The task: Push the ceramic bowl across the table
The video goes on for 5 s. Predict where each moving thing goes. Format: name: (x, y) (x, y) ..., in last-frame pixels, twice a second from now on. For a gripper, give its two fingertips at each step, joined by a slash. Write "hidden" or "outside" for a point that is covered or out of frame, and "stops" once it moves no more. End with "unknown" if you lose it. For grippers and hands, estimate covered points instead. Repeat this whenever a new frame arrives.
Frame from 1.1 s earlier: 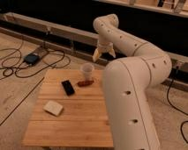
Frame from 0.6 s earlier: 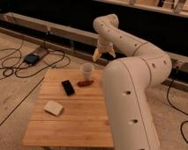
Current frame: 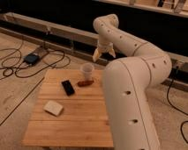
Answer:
robot's right gripper: (96, 63)/(113, 59) (96, 63)/(113, 59) (96, 63)/(113, 59) (97, 64)/(114, 60) (99, 72)/(115, 67) (96, 79)/(111, 74) (94, 82)/(109, 78) (93, 84)/(108, 81) (92, 86)/(108, 84) (91, 89)/(106, 88) (89, 93)/(105, 92)

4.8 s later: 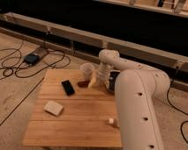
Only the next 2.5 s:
dark ceramic bowl: (117, 82) (112, 85) (111, 90) (109, 94) (108, 98) (108, 100)
robot's right gripper: (90, 91)/(105, 90) (89, 96)/(104, 95) (88, 102)/(104, 101) (88, 107)/(104, 106) (88, 112)/(104, 110) (87, 113)/(103, 112)

